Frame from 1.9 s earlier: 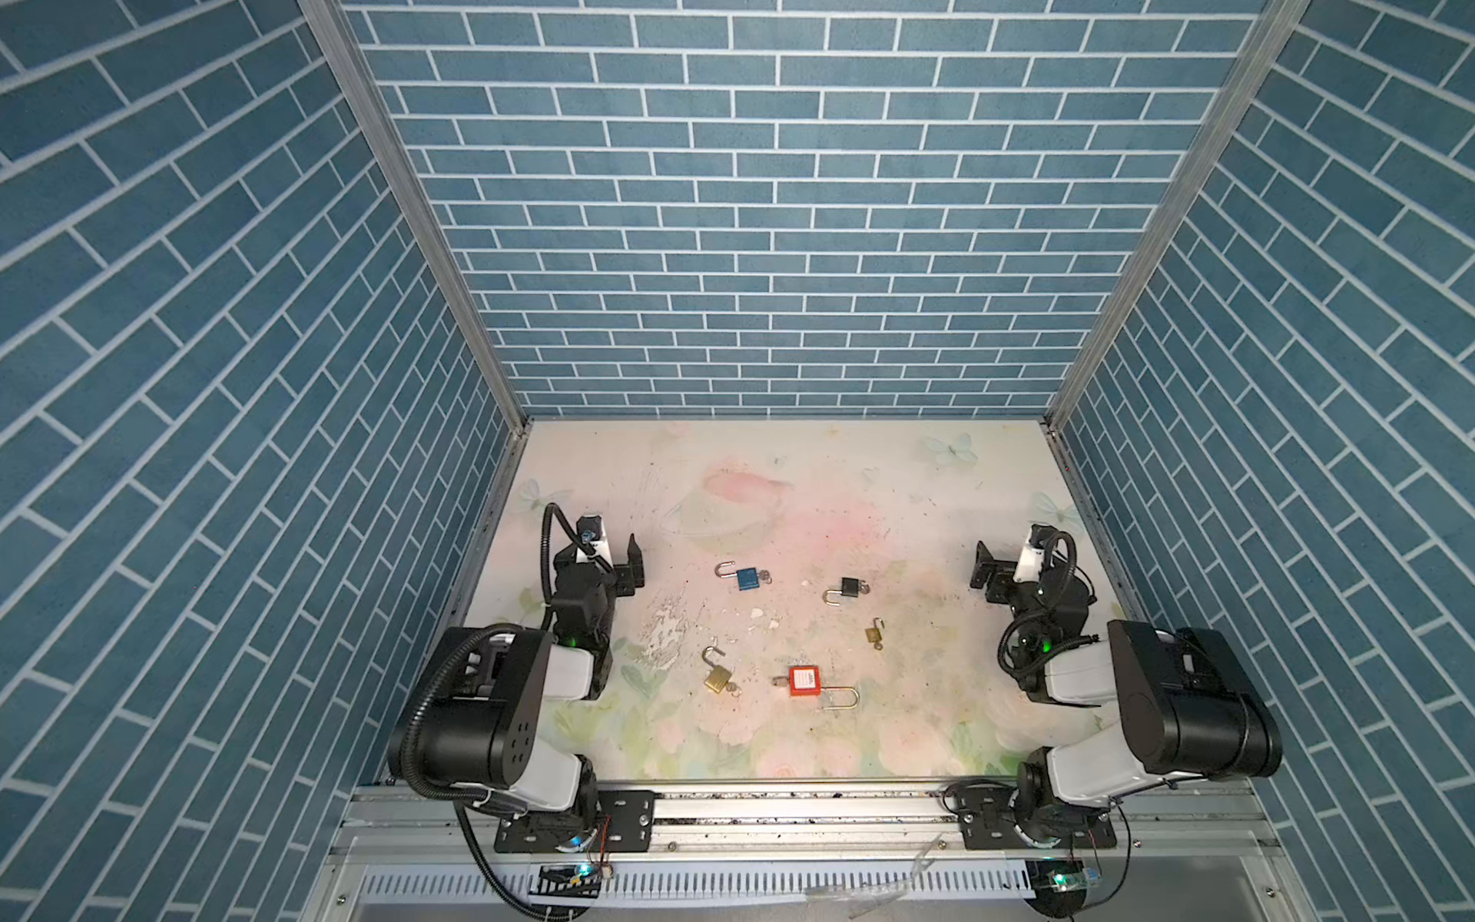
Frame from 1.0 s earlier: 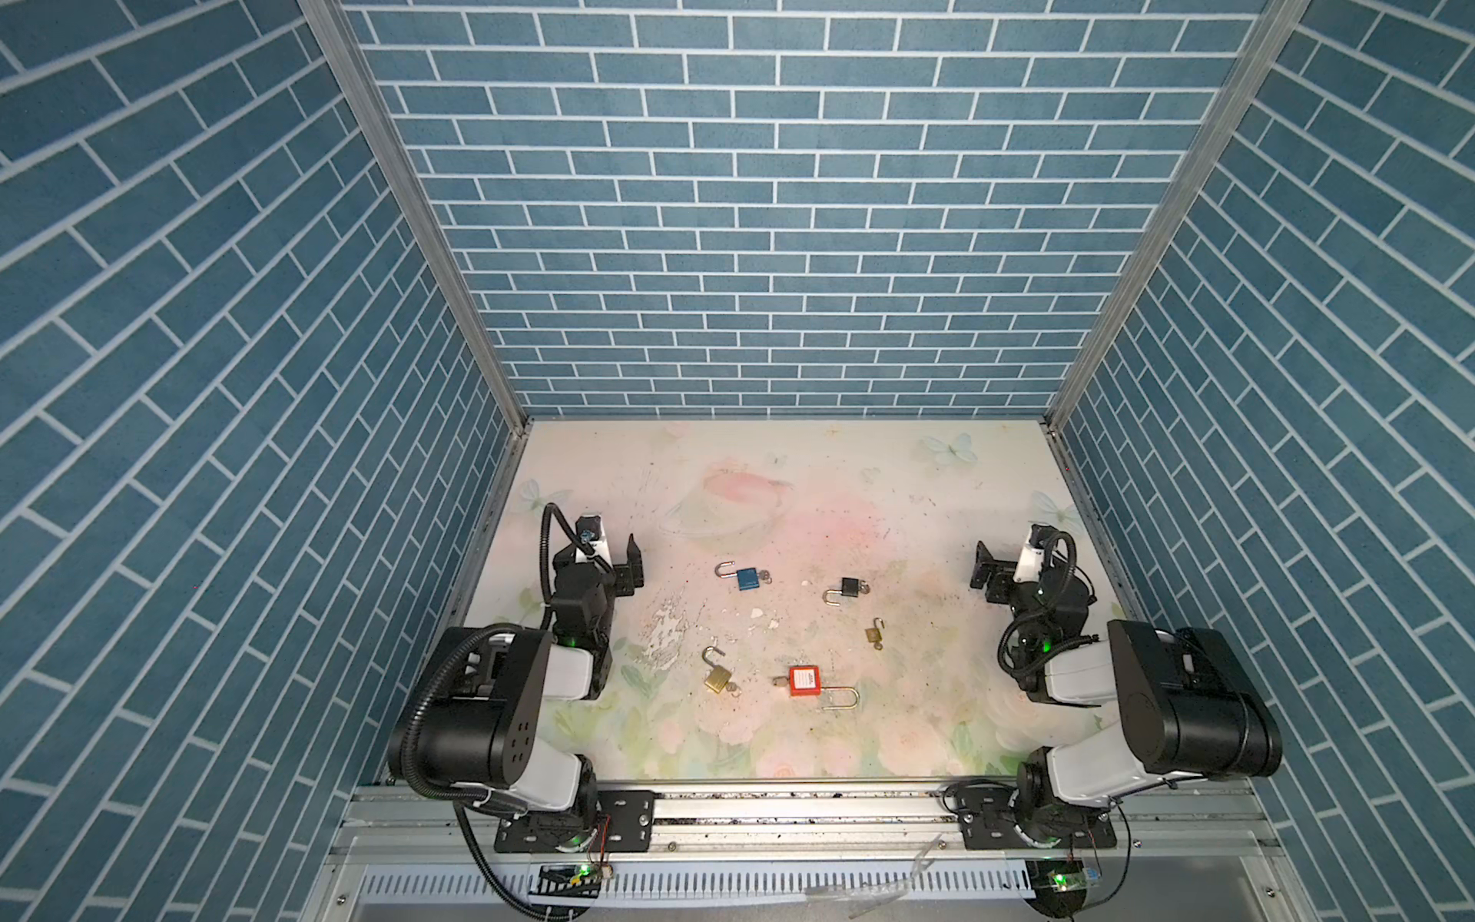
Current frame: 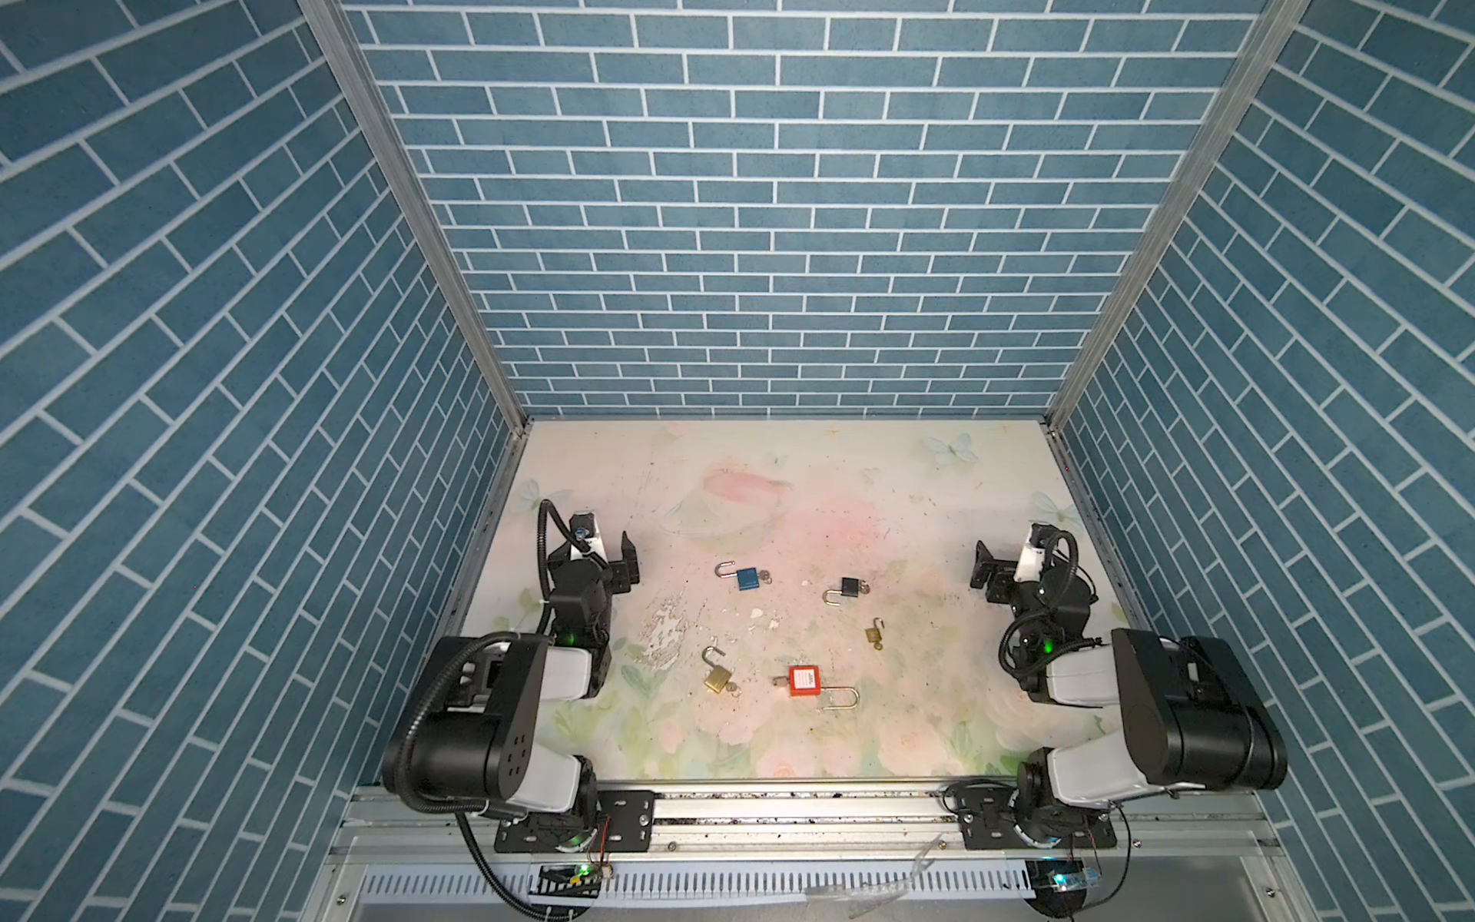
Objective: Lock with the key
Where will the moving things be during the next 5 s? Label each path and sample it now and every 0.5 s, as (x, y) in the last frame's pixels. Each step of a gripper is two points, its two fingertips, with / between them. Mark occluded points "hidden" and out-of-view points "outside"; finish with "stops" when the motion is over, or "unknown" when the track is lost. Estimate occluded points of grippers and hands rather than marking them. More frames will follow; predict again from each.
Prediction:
robot's left gripper: (574, 540)/(624, 536) (537, 455)/(593, 439) (515, 461)/(545, 430) (578, 484)/(611, 450) (673, 562)/(721, 545) (684, 672)/(734, 651) (677, 714)/(719, 674) (681, 724)/(720, 682) (692, 712)/(730, 672) stops
robot's right gripper: (981, 544)/(1038, 549) (1025, 484)/(1085, 498) (1048, 468)/(1079, 494) (1020, 468)/(1048, 488) (887, 515)/(920, 517) (794, 628)/(824, 600) (805, 694)/(826, 642) (792, 718)/(803, 661) stops

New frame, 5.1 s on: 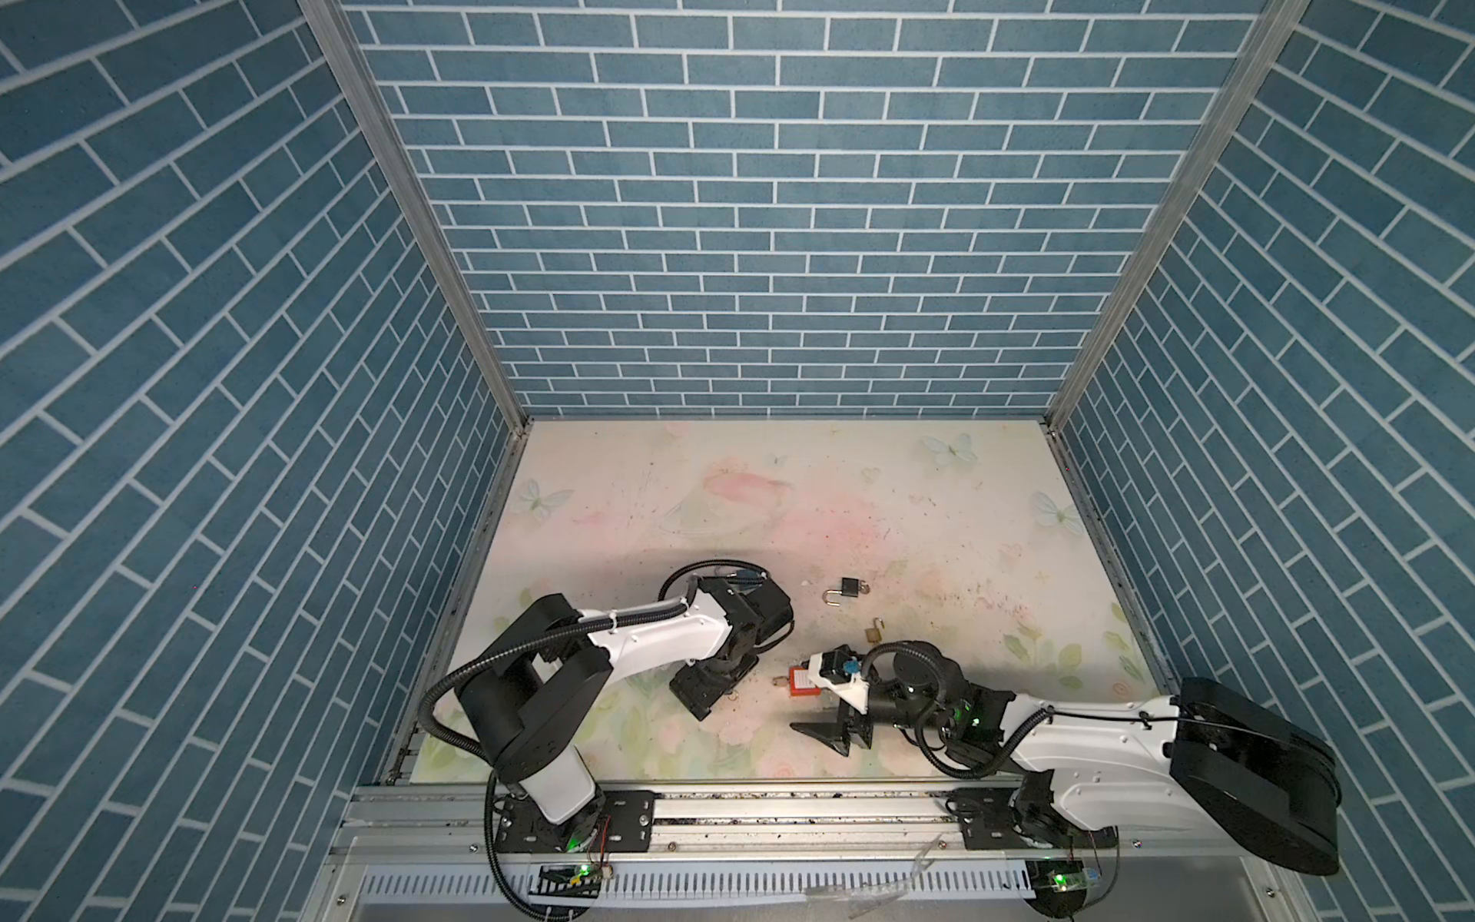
large brass padlock: hidden hidden hidden hidden hidden (797, 560) (801, 581) (809, 595) stops
robot's left gripper: (693, 708)/(726, 675) (699, 702)/(729, 674) (711, 692)/(728, 675) (711, 685)/(729, 672) (735, 585)/(757, 584) (777, 552)/(797, 564) (786, 566)/(802, 586) (798, 583)/(811, 606) stops
robot's right gripper: (792, 726)/(802, 669) (792, 726)/(803, 669) (790, 721)/(802, 666) (786, 693)/(804, 642) (828, 595)/(868, 561) (844, 594)/(874, 564) (833, 613)/(855, 580) (828, 610)/(849, 577) (828, 597)/(851, 569) (831, 587)/(855, 563) (834, 576)/(863, 552)

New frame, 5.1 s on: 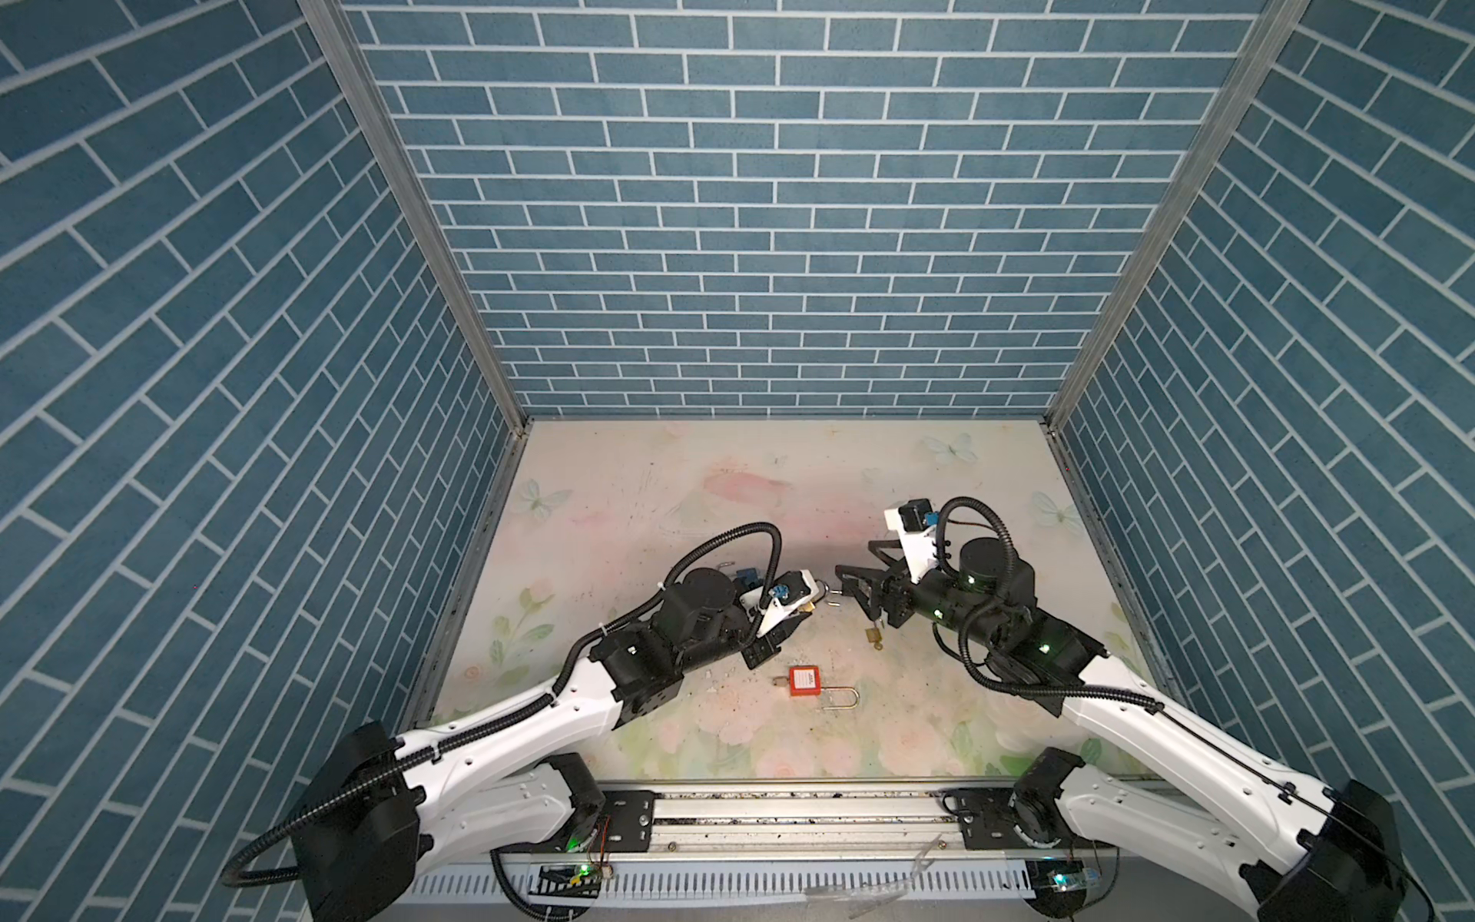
large brass padlock: (814, 597) (818, 597) hidden hidden hidden hidden hidden hidden hidden (804, 595) (769, 576)
robot's left gripper: (798, 592)/(810, 615) (800, 597)/(809, 621) (800, 603)/(808, 627) (801, 604)/(808, 628) (797, 604)/(804, 628) (794, 603)/(802, 627) (792, 607)/(799, 631) (794, 613)/(802, 636) (798, 608)/(807, 630) (798, 589)/(814, 607) (763, 563)/(782, 563)
robot's right gripper: (838, 568)/(869, 546) (829, 582)/(849, 567) (824, 610)/(835, 602) (826, 609)/(831, 605) (824, 608)/(825, 608) (819, 608)/(820, 607) (814, 613)/(815, 613) (812, 620)/(813, 619) (818, 611)/(819, 610) (856, 576)/(869, 567) (880, 592)/(893, 580)

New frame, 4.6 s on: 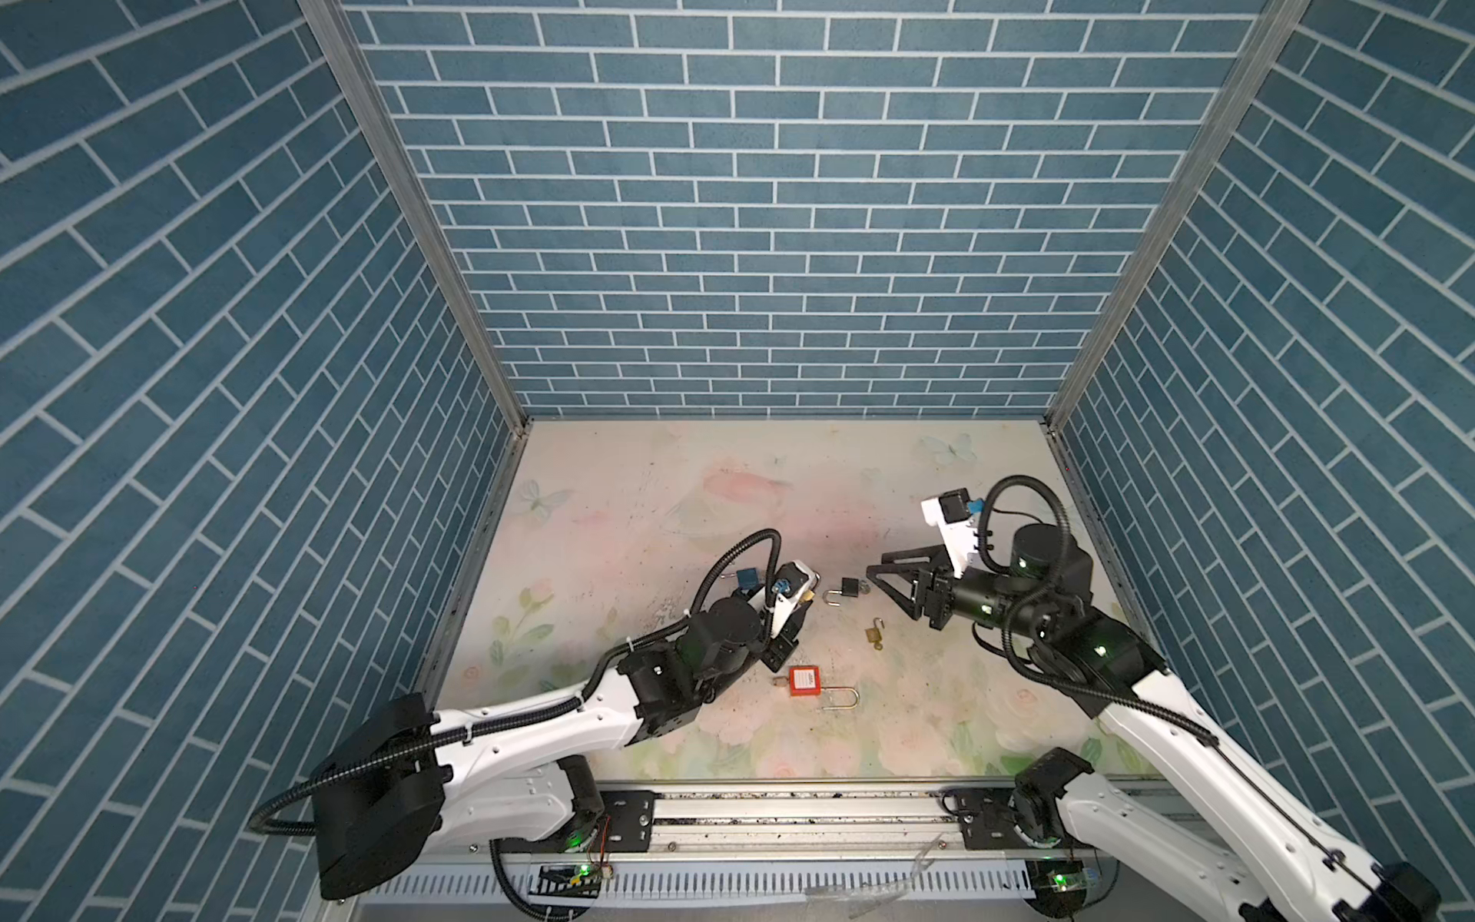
large brass padlock: (804, 595) (760, 572) (733, 559) (729, 564) (728, 565) (725, 565) (721, 565) (695, 550) hidden hidden hidden
small metal key: hidden hidden (758, 582) (755, 585) (752, 585) (749, 585) (747, 585) (745, 589) (748, 595) (754, 603) (758, 612)
robot's left gripper: (793, 586)/(810, 603) (749, 561)/(766, 555) (738, 578)/(748, 565) (736, 580)/(745, 567) (735, 582)/(745, 568) (734, 582)/(743, 568) (731, 582)/(740, 568) (728, 578)/(737, 563) (678, 558)/(686, 542) (680, 630)/(697, 618) (684, 657)/(705, 653)
robot's right gripper: (868, 570)/(882, 559) (875, 593)/(887, 582) (813, 592)/(822, 582) (764, 588)/(772, 580) (749, 588)/(756, 580) (746, 590)/(750, 586) (744, 587)/(745, 586) (744, 585)/(745, 584) (755, 606)/(756, 605) (765, 613)/(765, 612) (766, 617)/(767, 617)

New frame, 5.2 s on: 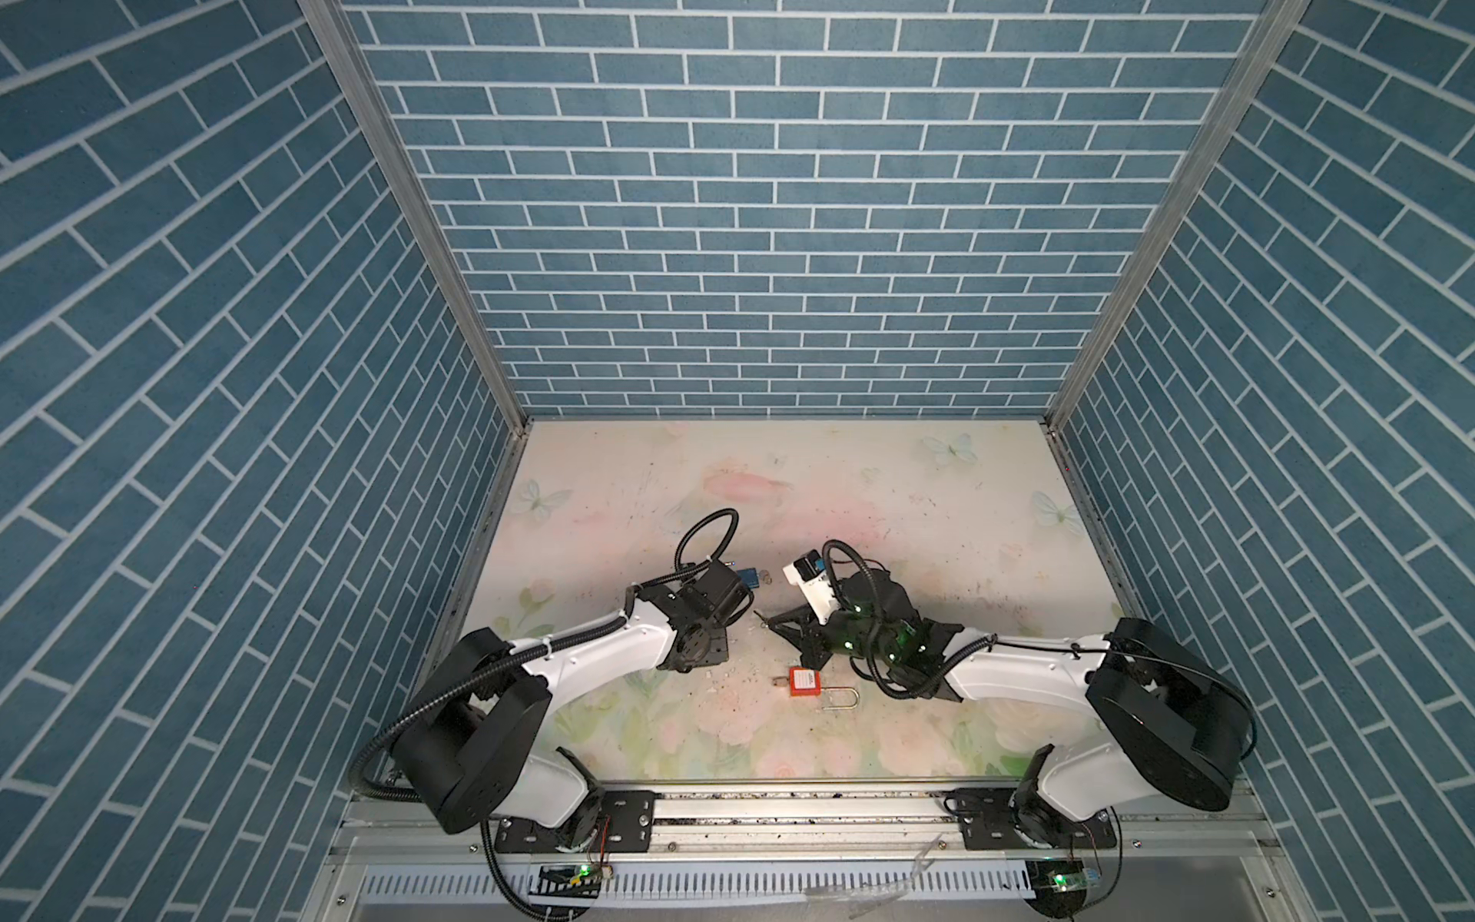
small metal key: (761, 618) (761, 620) (755, 622) (745, 625) (731, 630) (717, 636) stops
robot's left gripper: (686, 650)/(707, 648) (687, 639)/(708, 638) (678, 624)/(714, 623) (620, 549)/(674, 534) (618, 552)/(671, 538) (614, 554)/(668, 540) (615, 555)/(668, 541) (615, 555)/(668, 541) (614, 555)/(668, 541) (621, 556)/(671, 540) (679, 587)/(724, 565)
robot's right gripper: (769, 624)/(770, 624) (769, 628)/(770, 627) (769, 631)/(770, 630) (743, 631)/(743, 630) (726, 636)/(727, 635) (716, 638)/(719, 637) (708, 644)/(718, 639) (704, 642)/(715, 637) (703, 638)/(714, 632) (759, 558)/(783, 546) (827, 583)/(864, 566)

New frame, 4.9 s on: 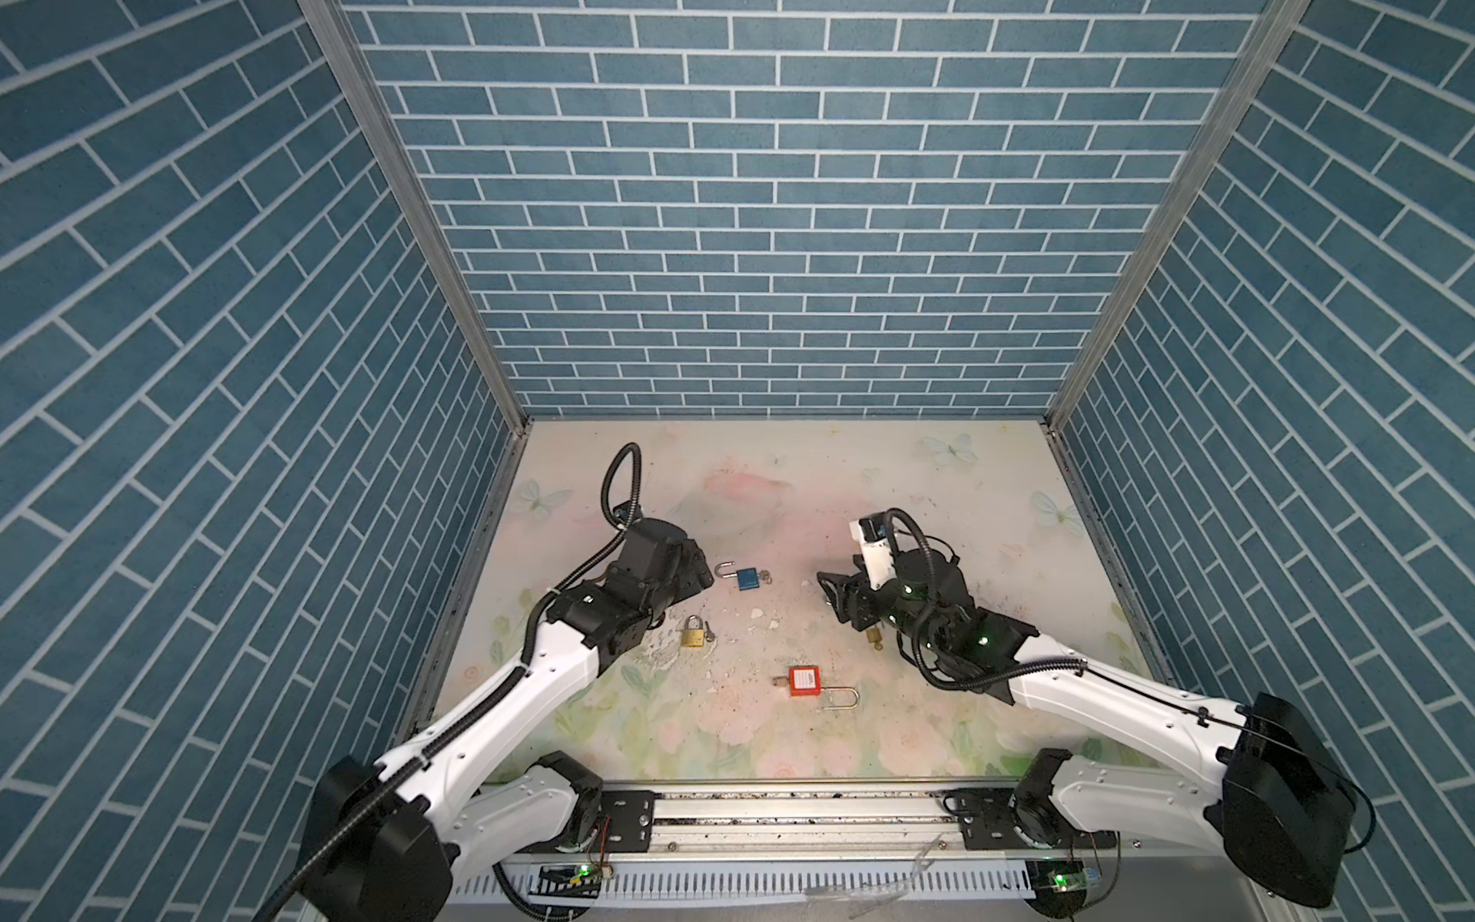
robot's left gripper: (657, 574)/(701, 555) (716, 609)/(757, 581) (733, 585)/(769, 555) (730, 565)/(765, 537) (735, 542)/(765, 524) (743, 564)/(772, 544) (744, 583)/(771, 561) (738, 586)/(761, 564) stops
robot's right gripper: (819, 574)/(853, 558) (830, 579)/(870, 562) (830, 582)/(870, 563) (833, 580)/(871, 561) (832, 582)/(868, 563) (834, 593)/(869, 574) (818, 624)/(846, 603) (797, 650)/(821, 622) (797, 653)/(820, 625) (800, 642)/(825, 614) (811, 624)/(840, 597)

